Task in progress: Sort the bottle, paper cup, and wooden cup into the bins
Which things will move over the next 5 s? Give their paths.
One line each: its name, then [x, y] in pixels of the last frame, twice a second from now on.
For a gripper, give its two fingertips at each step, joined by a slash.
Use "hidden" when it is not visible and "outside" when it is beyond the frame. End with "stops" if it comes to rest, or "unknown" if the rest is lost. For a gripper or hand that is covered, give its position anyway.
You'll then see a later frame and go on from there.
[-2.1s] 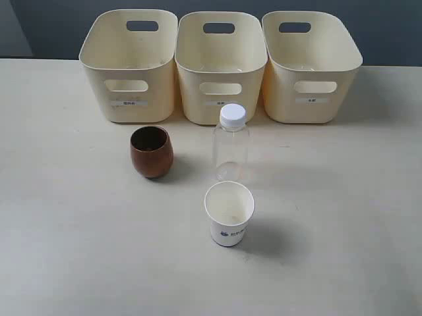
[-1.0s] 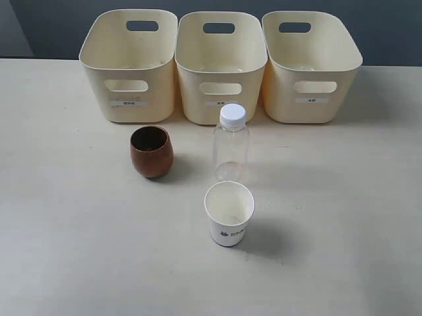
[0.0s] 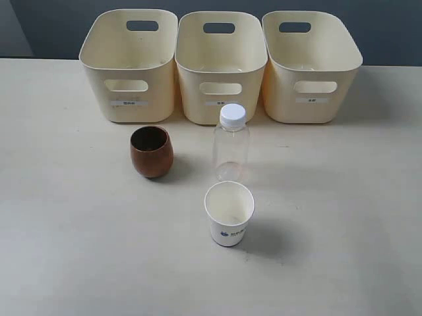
robot's right gripper: outside outside outside [282, 87]/[282, 87] [244, 131]/[244, 131] [197, 217]/[197, 217] [216, 216]/[216, 216] [216, 235]/[217, 223] [211, 246]/[218, 197] [222, 244]/[229, 199] [228, 235]/[237, 194]

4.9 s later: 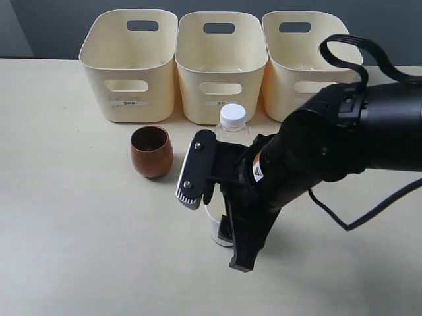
white paper cup: [229, 213] [230, 213] [231, 200] [184, 47] [217, 3] [222, 12] [229, 49] [224, 83] [223, 91] stops
robot's right gripper: [224, 240]/[232, 198] [229, 244]/[238, 204] [233, 224]/[233, 222] [183, 46]/[184, 44] outside [218, 12]/[218, 12] [217, 41]/[225, 37] [209, 39]/[238, 24] [205, 26]/[237, 9] [191, 75]/[222, 62] [204, 100]/[238, 83]

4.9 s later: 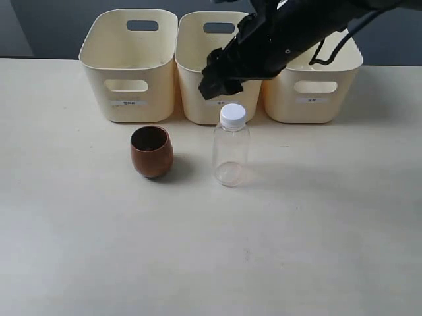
clear plastic bottle with white cap: [231, 145] [231, 145] [231, 145] [231, 144] [233, 137] [226, 114] [197, 69] [158, 29] [148, 20] [144, 32] [141, 47]
robot's right gripper: [202, 93]/[235, 77] [203, 114]/[237, 98] [211, 117]/[245, 100] [215, 121]/[241, 108] [222, 123]/[242, 111] [222, 95]/[243, 81] [194, 36]/[217, 22] outside [144, 4]/outside [121, 16]/outside [123, 24]/[147, 8]

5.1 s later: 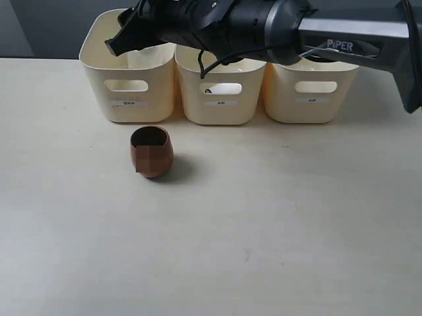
brown wooden cup: [152, 152] [152, 152] [152, 152] [152, 152] [152, 152] [152, 152] [152, 151] [151, 146] [150, 128] [161, 75] [203, 42]
robot's right gripper: [122, 24]/[148, 8] [104, 24]/[130, 6] [104, 110]/[118, 83] [147, 152]/[154, 127] [147, 159]/[155, 126] [135, 171]/[142, 136] [138, 168]/[142, 147] [145, 163]/[145, 159] [141, 145]/[141, 140] [154, 93]/[155, 88] [190, 57]/[191, 52]

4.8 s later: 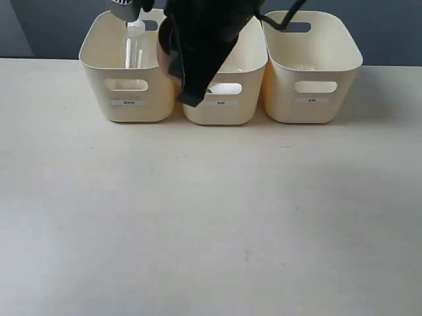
brown wooden cup: [183, 51] [233, 29] [271, 15] [293, 13] [296, 25] [295, 39] [303, 49] [309, 56] [304, 57] stops
robot's right gripper: [174, 71]/[175, 65] [213, 42]/[215, 36] [255, 22]/[257, 18] [278, 17]/[281, 13] [284, 33]/[287, 29] [280, 45]/[283, 42] [291, 58]/[294, 56] [291, 63]/[294, 61] [288, 67]/[306, 51] [296, 47]/[314, 32] [338, 8]/[338, 8]

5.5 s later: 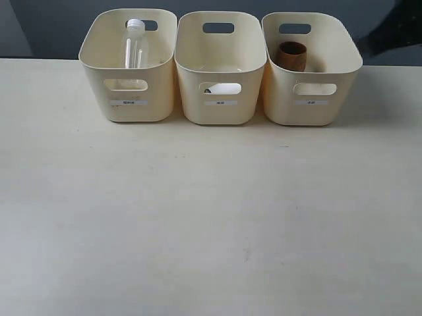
robot's right gripper: [392, 22]/[392, 22] outside outside outside outside outside outside outside stops

